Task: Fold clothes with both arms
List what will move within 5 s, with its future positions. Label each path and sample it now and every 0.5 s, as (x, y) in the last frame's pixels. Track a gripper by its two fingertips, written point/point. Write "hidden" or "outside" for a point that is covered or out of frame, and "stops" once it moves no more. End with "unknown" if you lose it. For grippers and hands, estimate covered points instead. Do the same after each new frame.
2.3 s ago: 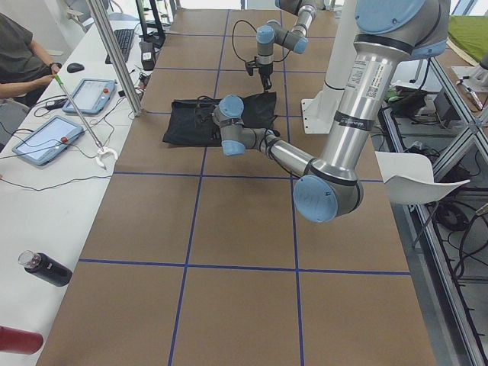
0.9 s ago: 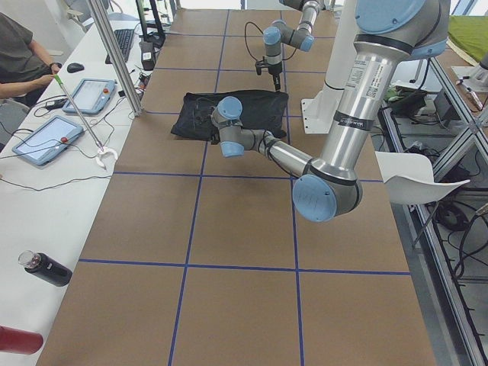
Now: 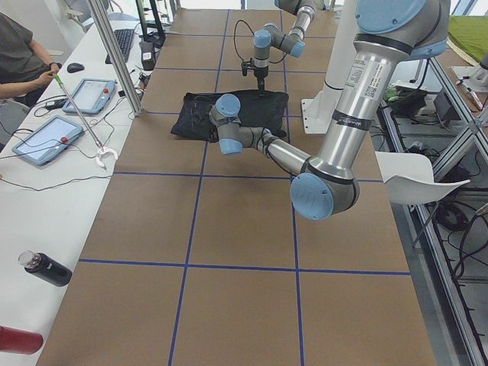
robot's right gripper: (264, 96)/(262, 87) (263, 98)/(262, 88) (265, 98)/(263, 88) (262, 96)/(260, 86) (260, 94)/(258, 83) (257, 90)/(255, 80) (252, 89)/(249, 79) (245, 93)/(242, 83) (247, 95)/(245, 85) (246, 93)/(243, 83) (243, 88)/(241, 77)

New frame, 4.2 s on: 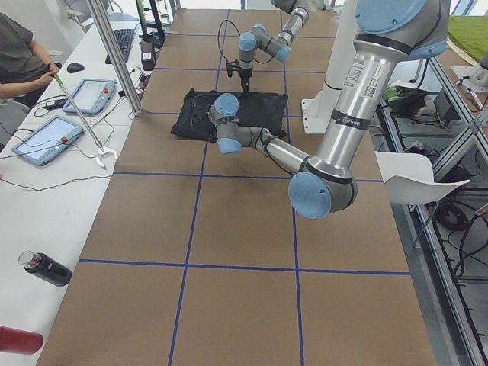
robot's right gripper: (248, 95)/(245, 85) (244, 90)/(241, 80) (243, 86)/(240, 76) (236, 86)/(233, 77) (230, 93)/(227, 83) (231, 95)/(228, 85) (232, 97)/(229, 87) (232, 96)/(229, 86) (230, 93)/(227, 83) (229, 90)/(227, 80) (227, 85)/(224, 76)

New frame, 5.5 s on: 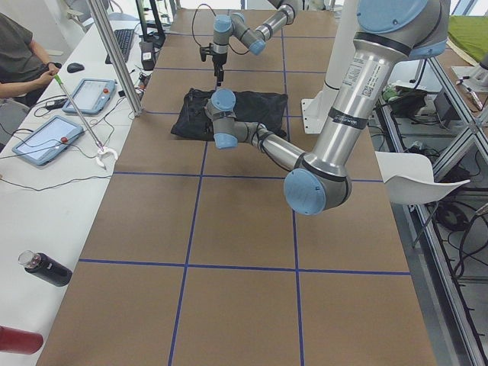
robot's left gripper: (207, 130)/(206, 111) (207, 123)/(206, 103) (207, 120)/(207, 100) (207, 118)/(207, 98) stops
robot's right gripper: (221, 85)/(219, 76) (217, 93)/(215, 84) (218, 98)/(215, 88) (217, 96)/(215, 87) (212, 86)/(210, 77) (206, 80)/(204, 71) (198, 86)/(196, 76) (199, 92)/(196, 82) (202, 93)/(199, 82) (202, 90)/(200, 80) (201, 86)/(199, 76)

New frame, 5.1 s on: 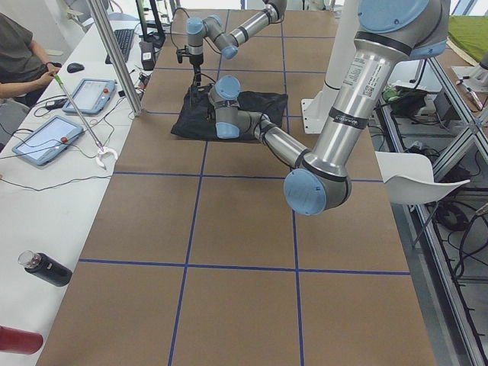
robot's left gripper: (209, 116)/(209, 96) (223, 118)/(221, 98) (255, 121)/(251, 103) (272, 137)/(267, 120) (284, 138)/(278, 122) (284, 134)/(281, 124) (281, 129)/(281, 128) (282, 119)/(282, 118) (283, 116)/(282, 115) stops
robot's right gripper: (202, 85)/(200, 76) (214, 74)/(214, 67) (230, 64)/(231, 59) (238, 62)/(239, 59) (238, 63)/(240, 60) (238, 63)/(240, 60) (240, 64)/(241, 61) (249, 76)/(252, 71) (261, 89)/(264, 83) (269, 95)/(273, 88) (277, 97)/(281, 90)

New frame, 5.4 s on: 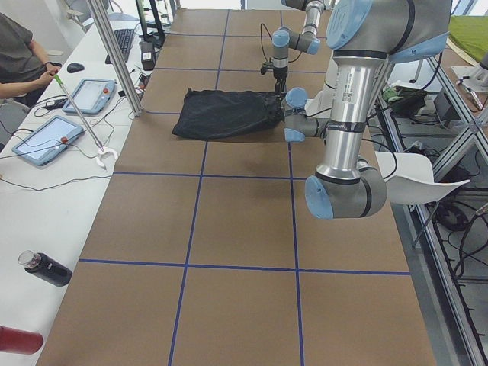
black garment: (228, 114) (228, 114) (228, 114) (228, 114) (228, 114) (228, 114) (228, 113) (235, 113) (247, 112) (246, 111) (235, 111)
robot's left gripper: (282, 114)/(282, 114) (282, 114)/(282, 114) (283, 113)/(282, 113) (282, 113)/(282, 112) (282, 113)/(282, 112) (282, 113)/(282, 112) (282, 111)/(282, 111) (286, 109)/(286, 108) (300, 114)/(300, 113) (297, 104)/(297, 103) (253, 97)/(253, 97)
robot's right gripper: (281, 99)/(285, 91) (282, 99)/(286, 91) (284, 100)/(288, 92) (285, 100)/(288, 94) (285, 101)/(288, 95) (284, 98)/(285, 96) (284, 97)/(284, 96) (291, 93)/(291, 93) (305, 87)/(305, 86) (289, 78)/(289, 77) (262, 78)/(263, 78)

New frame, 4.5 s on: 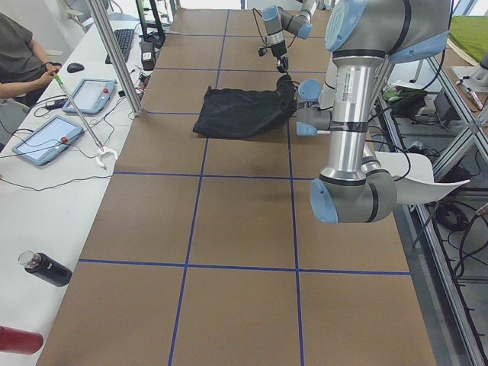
black garment: (246, 111) (235, 111) (225, 111) (222, 112) (218, 113) stops
robot's left gripper: (297, 104)/(297, 103) (253, 97)/(253, 97) (213, 109)/(213, 109) (203, 115)/(203, 114) (194, 114)/(194, 114) (192, 115)/(189, 105) (190, 118)/(185, 100) (192, 125)/(189, 106) (186, 142)/(187, 124) (170, 162)/(176, 145) (171, 182)/(178, 165)
robot's right gripper: (289, 78)/(289, 77) (262, 78)/(263, 78) (233, 77)/(234, 77) (217, 78)/(217, 78) (212, 82)/(212, 82) (207, 82)/(212, 79) (202, 78)/(211, 74) (197, 63)/(206, 59) (208, 45)/(213, 37) (215, 26)/(216, 18) (224, 13)/(223, 6)

